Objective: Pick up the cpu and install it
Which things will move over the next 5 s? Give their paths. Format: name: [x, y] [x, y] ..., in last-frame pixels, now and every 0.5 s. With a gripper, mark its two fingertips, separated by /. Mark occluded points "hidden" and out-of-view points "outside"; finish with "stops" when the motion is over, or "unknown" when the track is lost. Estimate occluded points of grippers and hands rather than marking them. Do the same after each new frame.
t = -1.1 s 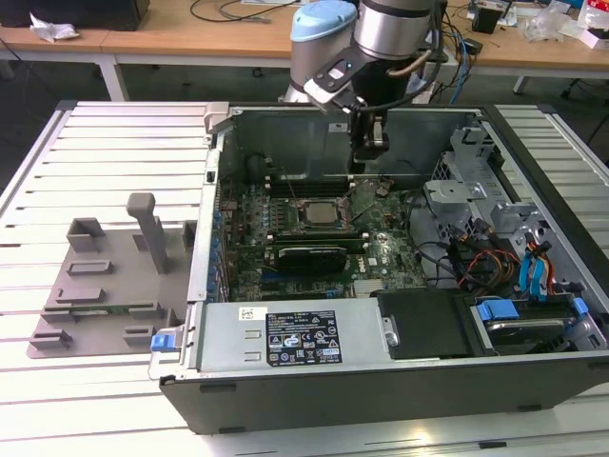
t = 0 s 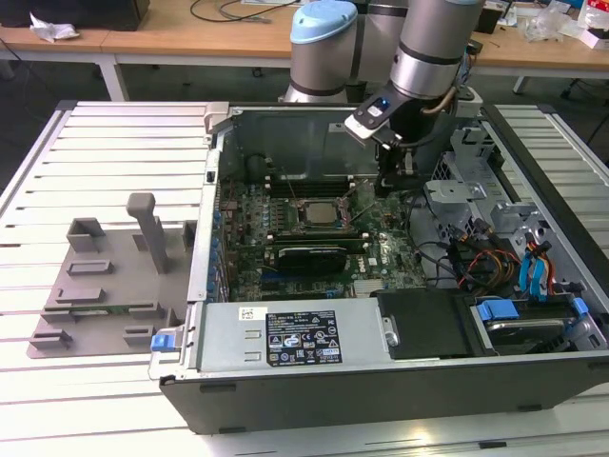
metal CPU socket cover: [353, 198] [350, 197] [333, 202] [323, 212] stops
gripper: [380, 197]/[380, 197] [367, 198]/[367, 198] [344, 199]/[344, 199] [326, 206]/[326, 205] [312, 213]/[312, 212] [310, 216]/[310, 216] [314, 216]/[314, 215] [319, 201]/[319, 201] [320, 192]/[320, 192] stops

